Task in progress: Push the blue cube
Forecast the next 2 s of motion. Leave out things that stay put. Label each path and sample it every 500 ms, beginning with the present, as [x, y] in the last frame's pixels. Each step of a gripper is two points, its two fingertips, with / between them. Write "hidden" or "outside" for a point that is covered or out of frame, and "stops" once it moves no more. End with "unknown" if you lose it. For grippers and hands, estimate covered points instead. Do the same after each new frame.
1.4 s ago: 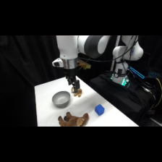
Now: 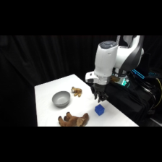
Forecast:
black robot gripper: [95, 99]/[99, 102] [99, 104]/[100, 104] [100, 106]/[101, 107] [100, 104]/[101, 105] [97, 94]/[101, 97]

